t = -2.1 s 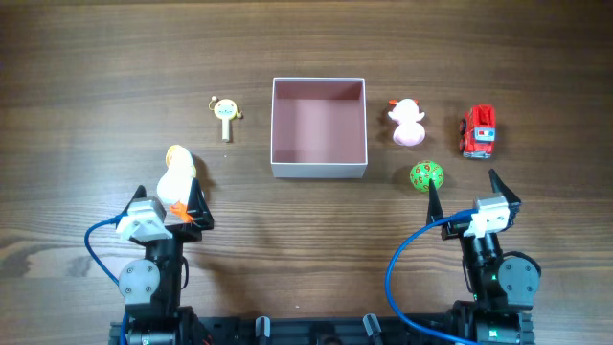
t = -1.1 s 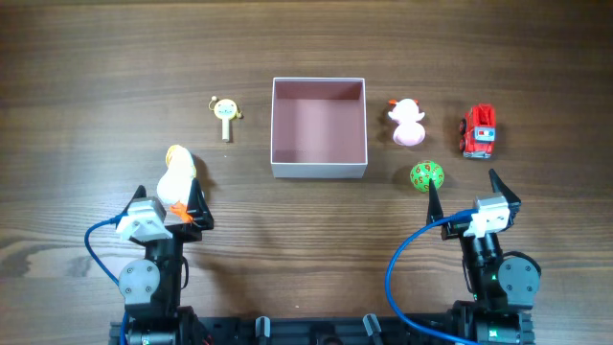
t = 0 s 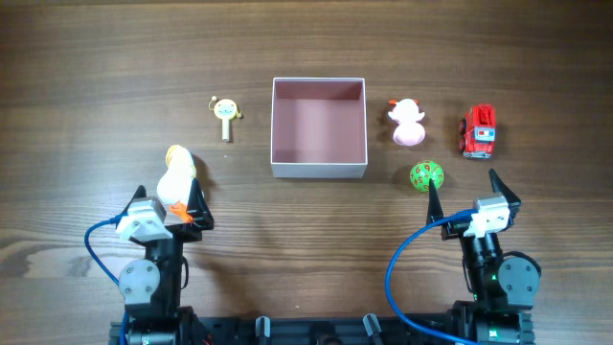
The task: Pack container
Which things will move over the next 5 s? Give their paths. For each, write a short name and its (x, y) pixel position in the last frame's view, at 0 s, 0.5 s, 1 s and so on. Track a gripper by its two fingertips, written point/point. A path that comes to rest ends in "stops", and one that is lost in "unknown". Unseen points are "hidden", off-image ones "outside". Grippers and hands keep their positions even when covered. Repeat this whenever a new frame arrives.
robot's right gripper: (432, 180)/(487, 170) (432, 180)/(487, 170) (417, 187)/(469, 169) (409, 193)/(454, 172) (408, 198)/(447, 170) (415, 195)/(458, 163) (405, 144)/(446, 96) (406, 115)/(434, 55) (410, 83)/(433, 23) (422, 52)/(450, 6) (468, 51)/(501, 73)

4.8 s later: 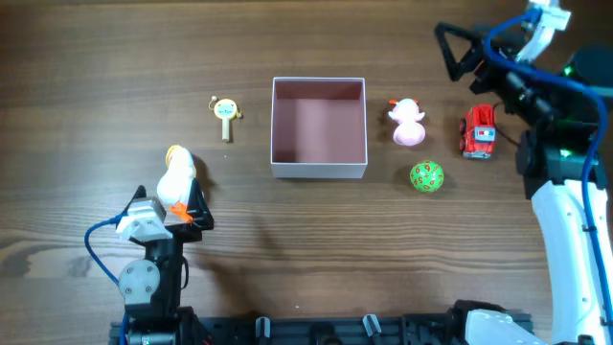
robot's right gripper: (442, 31)/(474, 32) (480, 74)/(515, 103) (501, 85)/(547, 114) (520, 75)/(575, 104) (506, 89)/(564, 107) (476, 102)/(526, 105) (465, 118)/(511, 120) (461, 109)/(505, 109) (456, 127)/(498, 127) (453, 136)/(492, 135) (465, 135)/(489, 134)

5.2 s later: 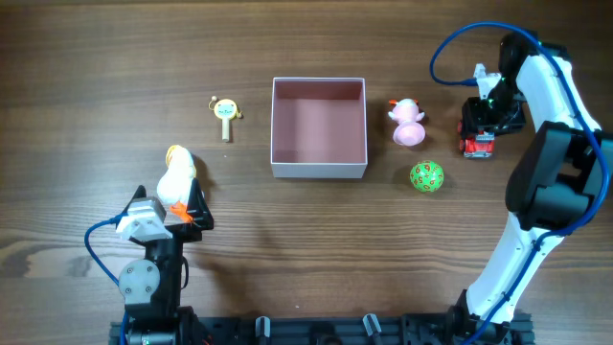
red toy fire truck: (477, 131) (474, 90) (449, 95) (469, 91) (480, 88) (480, 89) (480, 93) stops
robot's right gripper: (465, 135)/(489, 134) (475, 91)/(502, 88) (403, 60)/(430, 54) (436, 33)/(483, 35) (463, 36)/(504, 58) (437, 52)/(471, 75) (437, 58)/(472, 81) (455, 74)/(494, 95) (488, 96)/(531, 114) (468, 76)/(507, 98) (455, 62)/(492, 85)

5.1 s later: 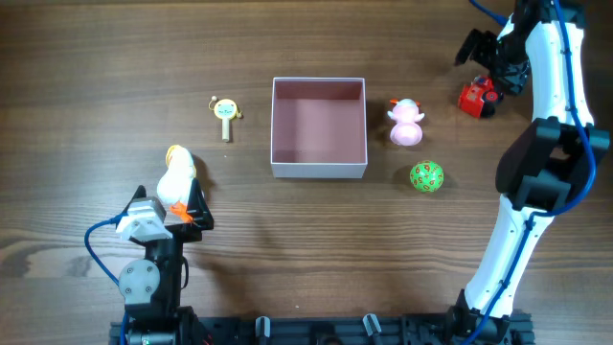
red toy fire truck: (480, 97) (480, 97) (480, 97) (480, 97) (480, 97) (480, 97) (480, 97) (481, 98) (480, 98) (469, 85) (453, 60)
robot's right gripper: (457, 63)/(494, 86) (468, 72)/(507, 94) (469, 70)/(508, 92) (464, 79)/(502, 100) (466, 80)/(505, 99) (466, 81)/(505, 100) (463, 86)/(502, 104) (465, 91)/(498, 107) (469, 94)/(495, 106) (454, 81)/(478, 96) (438, 34)/(452, 52)

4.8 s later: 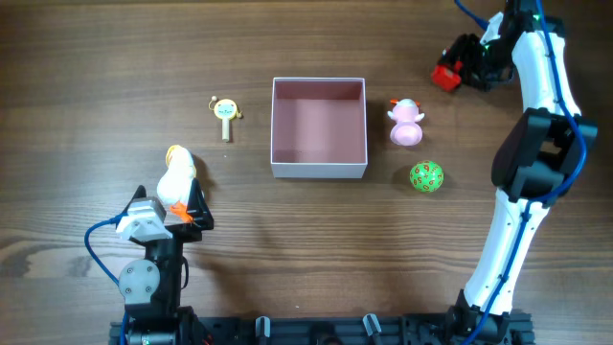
red toy fire truck: (455, 70) (449, 46) (444, 30) (441, 28) (433, 43) (431, 47) (430, 51) (433, 57) (447, 58) stops
robot's right gripper: (439, 58)/(459, 75) (439, 24)/(448, 45) (435, 23)/(443, 44) (433, 18)/(439, 39) (425, 33)/(428, 54) (424, 35)/(426, 58) (421, 44)/(425, 67) (430, 49)/(431, 79) (447, 53)/(446, 90) (502, 36)/(515, 77) (439, 25)/(484, 46)

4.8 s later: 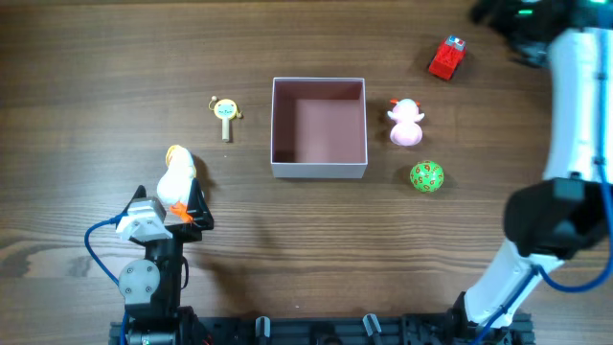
robot's right gripper: (467, 14)/(508, 39) (441, 38)/(481, 60) (428, 17)/(464, 39) (431, 33)/(467, 56) (432, 45)/(467, 68) (436, 48)/(475, 64) (434, 50)/(473, 65) (432, 55)/(469, 70) (438, 54)/(464, 66) (440, 48)/(468, 59) (443, 48)/(466, 55)

